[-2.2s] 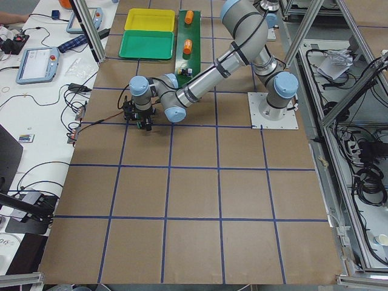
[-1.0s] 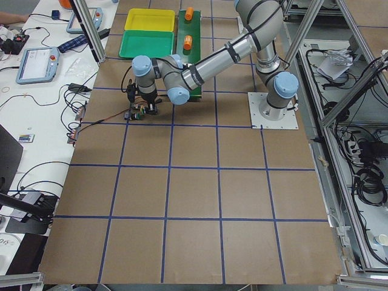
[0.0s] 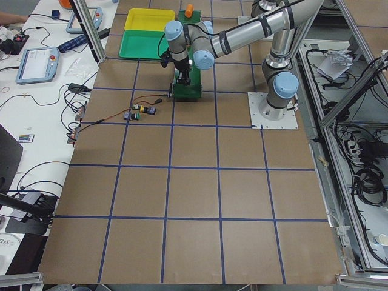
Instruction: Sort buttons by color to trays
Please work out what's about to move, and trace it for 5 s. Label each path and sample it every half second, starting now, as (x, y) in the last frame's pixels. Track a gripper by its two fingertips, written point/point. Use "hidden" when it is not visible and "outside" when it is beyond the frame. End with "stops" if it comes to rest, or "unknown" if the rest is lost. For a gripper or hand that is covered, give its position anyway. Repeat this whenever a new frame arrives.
orange cylinder: (189, 10) (189, 9) (189, 8) (192, 7) (195, 7) stops
orange cylinder: hidden hidden hidden hidden (188, 32) (188, 30) (188, 29) (188, 27) (188, 25) (188, 24) (188, 22)
green push button: (184, 81) (184, 83) (185, 86) (186, 85) (186, 83) hidden hidden hidden hidden hidden (186, 68)
green push button: (132, 116) (132, 116) (132, 116) (132, 116) (132, 116) (132, 116) (132, 116) (132, 116) (132, 116) (139, 109) (156, 93)
robot's left gripper: (186, 86)/(187, 80) (187, 88)/(189, 82) (187, 90)/(189, 83) (179, 88)/(183, 76) (154, 99)/(157, 86) (127, 112)/(130, 98) (124, 122)/(128, 109) (127, 124)/(130, 111) (129, 124)/(131, 116) (133, 116)/(134, 110) (154, 96)/(154, 90)
robot's right gripper: outside outside outside outside outside outside outside outside (197, 7)/(183, 7) (197, 15)/(184, 16) (195, 15)/(182, 16)

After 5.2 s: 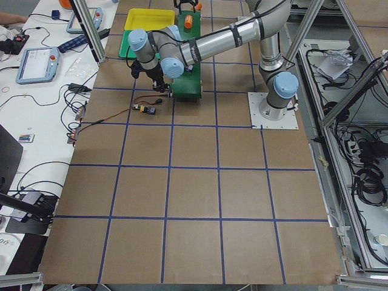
orange cylinder: (189, 21) (189, 20) (189, 18) (189, 16) (189, 15) (189, 13) (189, 12) (189, 10) (189, 9) (189, 7) (191, 6)
yellow push button: hidden hidden hidden hidden hidden (186, 34) (186, 32) (186, 30) (186, 28) (178, 20) (167, 13)
green push button: (186, 68) hidden hidden hidden hidden hidden (187, 55) (187, 53) (187, 51) hidden hidden
green push button: (161, 87) (174, 83) (180, 85) (184, 86) (185, 83) (186, 81) hidden hidden hidden (186, 71) (186, 69)
yellow push button: (148, 110) (148, 110) (148, 110) (148, 110) (148, 110) (148, 110) (148, 109) (148, 108) (148, 108) (157, 95) (172, 84)
robot's left gripper: (163, 92)/(163, 86) (175, 89)/(176, 83) (182, 89)/(183, 84) (182, 91)/(183, 80) (163, 93)/(165, 80) (145, 106)/(148, 93) (145, 117)/(147, 104) (147, 117)/(149, 107) (148, 114)/(149, 108) (157, 99)/(158, 93) (175, 87)/(176, 81)
robot's right gripper: (194, 14)/(181, 15) (192, 15)/(183, 14) (190, 16)/(185, 14) (188, 22)/(185, 20) (187, 24)/(185, 22) (187, 26)/(186, 22) (188, 31)/(188, 26) (188, 32)/(188, 26) (188, 31)/(188, 26) (179, 24)/(179, 21) (166, 16)/(166, 12)

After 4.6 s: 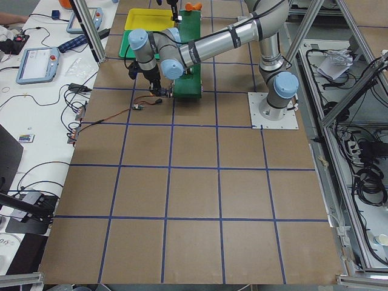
orange cylinder: (197, 7) (200, 7) (202, 8) hidden hidden hidden hidden (206, 8) stops
yellow push button: (176, 18) (166, 13) (160, 11) (159, 12) stops
green push button: hidden hidden hidden hidden hidden (187, 40) (187, 39) (187, 37) (186, 35) (186, 33) (174, 31)
green push button: (186, 71) (186, 69) hidden hidden hidden (187, 61) (187, 59) (187, 57) (187, 55) (187, 53) (187, 51)
yellow push button: (159, 92) (173, 84) (180, 85) (183, 85) (183, 85) (184, 83) (184, 81) (184, 79) (184, 76) (184, 74) (184, 72)
robot's left gripper: (160, 95)/(160, 89) (177, 87)/(178, 81) (184, 89)/(184, 83) (183, 90)/(184, 82) (179, 80)/(180, 67) (185, 57)/(186, 45) (194, 55)/(194, 42) stops
robot's right gripper: (177, 22)/(176, 19) (164, 15)/(164, 11) (160, 13)/(159, 9) (161, 15)/(159, 9) (163, 13)/(161, 6) (174, 9)/(173, 1) (184, 19)/(184, 11) (184, 33)/(185, 25) (185, 38)/(186, 29) (185, 38)/(185, 33) (174, 34)/(175, 31)

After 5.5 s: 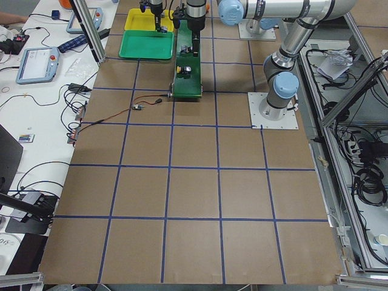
green push button: (161, 29) (159, 32) (158, 35) stops
green push button: (187, 49) (187, 47) (187, 46) (187, 44) (187, 42) (187, 40) (187, 38) (176, 37) (165, 35) (156, 34) (155, 38)
yellow push button: (184, 70) (184, 68) (184, 65) (184, 63) (184, 61) (184, 59) (184, 57) (184, 55) (184, 53) (184, 51) (185, 49)
robot's right gripper: (159, 32)/(159, 29) (154, 34)/(154, 31) (155, 35)/(155, 28) (163, 24)/(162, 16) (181, 22)/(180, 14) (187, 35)/(188, 27) (189, 42)/(190, 34) (187, 40)/(188, 37) (171, 35)/(171, 32) (158, 36)/(158, 33) (157, 38)/(157, 35)

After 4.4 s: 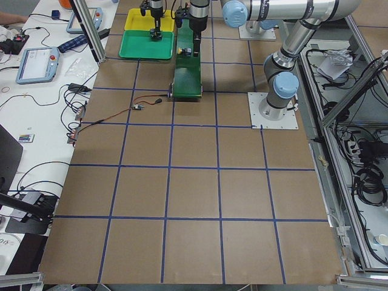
yellow push button: (184, 52) (185, 49) (185, 48) (185, 46) (185, 44) (185, 42) (185, 40) (185, 39) (185, 37) (184, 36) (184, 34)
robot's right gripper: (159, 36)/(159, 33) (157, 38)/(157, 35) (160, 33)/(160, 27) (176, 15)/(175, 9) (191, 21)/(190, 15) (191, 28)/(191, 22) (188, 38)/(189, 32) (188, 40)/(189, 34) (188, 41)/(189, 35) (188, 41)/(189, 36) (186, 38)/(186, 36)

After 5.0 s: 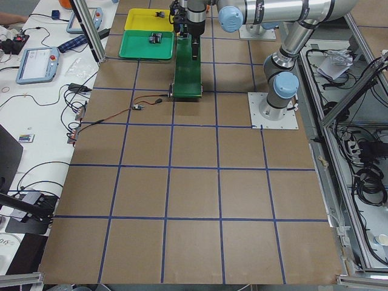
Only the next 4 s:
yellow push button: (184, 34) (170, 21) (165, 21) (160, 21) stops
robot's right gripper: (185, 38)/(185, 35) (171, 23)/(171, 20) (160, 19)/(160, 16) (159, 21)/(159, 18) (162, 10)/(162, 4) outside outside outside outside

